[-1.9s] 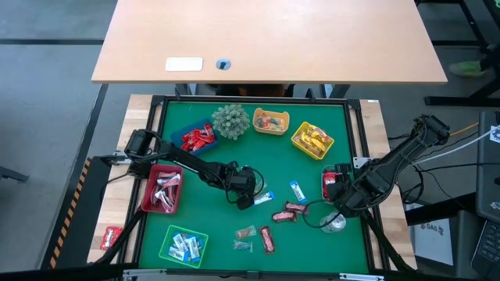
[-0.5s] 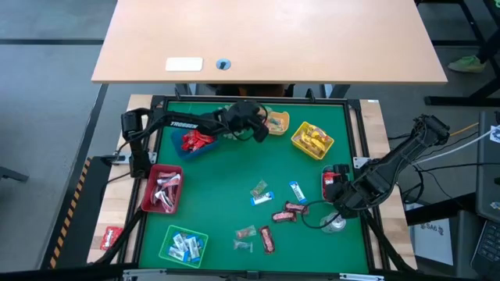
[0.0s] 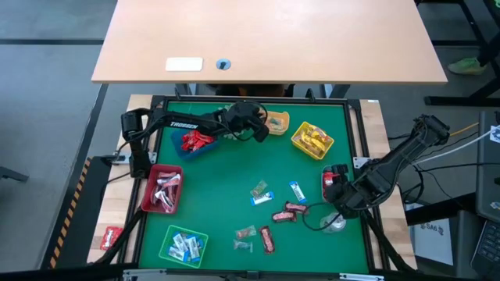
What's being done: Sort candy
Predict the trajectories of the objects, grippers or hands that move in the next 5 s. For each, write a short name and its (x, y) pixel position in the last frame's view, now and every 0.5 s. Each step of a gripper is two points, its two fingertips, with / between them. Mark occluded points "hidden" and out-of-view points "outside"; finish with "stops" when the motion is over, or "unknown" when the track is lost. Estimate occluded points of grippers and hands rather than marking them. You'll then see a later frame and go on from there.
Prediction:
clear-wrapped candy: (259, 188) (259, 188) (259, 188) (259, 188) (259, 188) (259, 188) (261, 179) (263, 167) hidden hidden hidden
robot's left gripper: (264, 115)/(266, 118) (269, 121)/(271, 126) (263, 158)/(264, 164) (252, 195)/(252, 202) (250, 198)/(250, 204) (250, 198)/(250, 204) (250, 199)/(249, 205) (248, 203)/(247, 210) (247, 206)/(246, 212) (247, 205)/(246, 212) (245, 214)/(245, 223)
robot's right gripper: (333, 198)/(331, 188) (314, 192)/(312, 181) (289, 191)/(286, 181) (270, 186)/(267, 177) (267, 192)/(263, 183) (266, 190)/(264, 185) (263, 187)/(263, 187) (264, 174)/(264, 173) (271, 132)/(271, 132) (276, 122)/(276, 121) (277, 126)/(278, 119)

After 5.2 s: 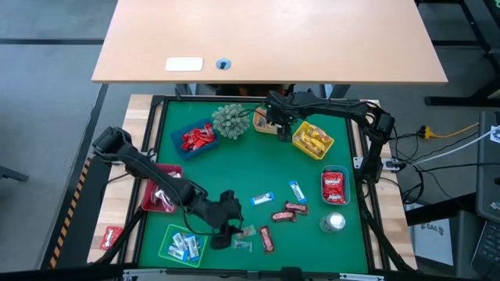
clear-wrapped candy: (243, 246) (243, 246) (243, 245) (243, 243) (244, 239) hidden hidden (263, 116) (266, 111) (268, 120) (268, 121)
robot's left gripper: (243, 222)/(242, 232) (238, 242)/(236, 252) (237, 240)/(236, 250) (237, 241)/(236, 246) (236, 247)/(236, 247) (247, 232)/(247, 232) (263, 182)/(263, 182) (265, 124)/(265, 124) (263, 116)/(263, 116) (261, 114)/(265, 118) (266, 125)/(269, 130)
robot's right gripper: (280, 130)/(281, 119) (290, 135)/(290, 124) (291, 135)/(291, 124) (288, 148)/(289, 138) (296, 192)/(291, 180) (311, 210)/(304, 198) (311, 197)/(308, 184) (308, 200)/(305, 187) (299, 207)/(296, 194) (297, 212)/(294, 199) (295, 215)/(294, 201)

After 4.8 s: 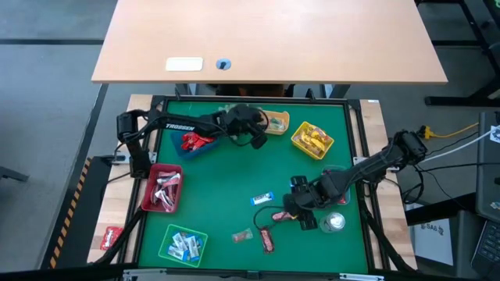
brown chocolate bar: hidden (296, 208) (297, 207) (297, 205) (293, 205) (284, 203) (278, 207) (276, 208) (274, 209) hidden hidden
robot's left gripper: (264, 120)/(268, 125) (268, 130)/(271, 135) (269, 133)/(272, 138) (272, 147)/(274, 153) (274, 182)/(273, 189) (271, 197)/(269, 205) (269, 201)/(267, 208) (268, 204)/(265, 211) stops
robot's right gripper: (295, 214)/(292, 200) (298, 214)/(297, 201) (297, 212)/(296, 199) (298, 209)/(297, 203) (295, 209)/(294, 206) (283, 204)/(283, 200) (276, 211)/(275, 207) (276, 213)/(275, 209) (277, 213)/(276, 209) (269, 210)/(269, 207) (269, 210)/(269, 207)

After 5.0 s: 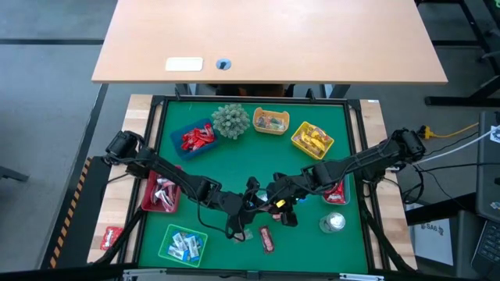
brown chocolate bar: hidden (271, 205) (243, 197) (196, 190) (168, 186) (167, 186) hidden hidden (167, 186) stops
blue and white candy bar: (262, 198) (262, 198) (262, 198) (262, 198) (262, 198) (262, 198) (262, 198) (262, 199) (262, 200) (258, 202) (251, 204)
robot's left gripper: (267, 206)/(266, 209) (266, 205)/(265, 208) (242, 198)/(243, 202) (174, 198)/(176, 201) (156, 189)/(159, 192) (161, 186)/(168, 193) (198, 186)/(203, 193) (200, 185)/(205, 192) (210, 189)/(214, 198) (223, 204)/(224, 214) (232, 213)/(231, 224)
robot's right gripper: (269, 210)/(269, 207) (272, 213)/(271, 203) (273, 197)/(272, 186) (275, 194)/(273, 184) (268, 196)/(267, 186) (265, 197)/(264, 186) (264, 201)/(262, 191) (265, 201)/(264, 194) (265, 202)/(264, 196) (264, 205)/(263, 200) (257, 205)/(255, 199)

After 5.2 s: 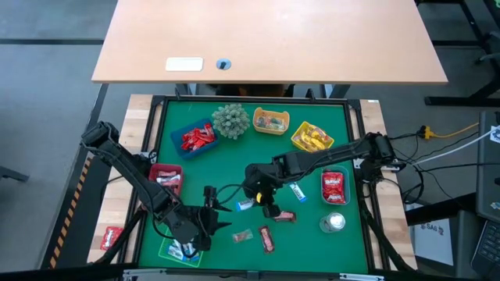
blue and white candy bar: (248, 204) (243, 205) (239, 206) (235, 207) (235, 209) (226, 222) (194, 241) (186, 245) stops
robot's left gripper: (232, 213)/(230, 223) (237, 204)/(235, 214) (238, 201)/(236, 211) (238, 204)/(237, 208) (237, 206)/(237, 207) (230, 222)/(230, 223) (185, 248)/(185, 249) (172, 243)/(173, 245) (177, 239)/(181, 245) (205, 230)/(208, 236) (215, 224)/(218, 230)
robot's right gripper: (253, 206)/(252, 200) (250, 207)/(249, 201) (243, 209)/(242, 204) (241, 208)/(240, 203) (241, 208)/(240, 202) (245, 210)/(243, 200) (257, 211)/(255, 200) (278, 204)/(276, 193) (299, 194)/(297, 184) (302, 194)/(303, 184) (293, 190)/(297, 182)

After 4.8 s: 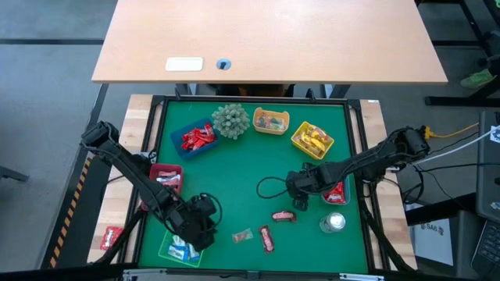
blue and white candy bar: hidden hidden hidden hidden hidden (275, 203) (267, 219) (263, 216) (258, 213) stops
robot's left gripper: (214, 226)/(216, 232) (216, 224)/(218, 231) (215, 224)/(217, 231) (222, 215)/(223, 223) (225, 215)/(226, 223) (231, 216)/(230, 225) (243, 212)/(242, 221) (250, 209)/(248, 217) (253, 206)/(251, 214) (253, 207)/(252, 212) (252, 209)/(252, 210)
robot's right gripper: (294, 194)/(297, 184) (293, 191)/(298, 183) (293, 193)/(298, 185) (294, 192)/(296, 188) (288, 196)/(290, 191) (274, 206)/(275, 201) (265, 221)/(264, 215) (258, 215)/(257, 210) (253, 213)/(251, 207) stops

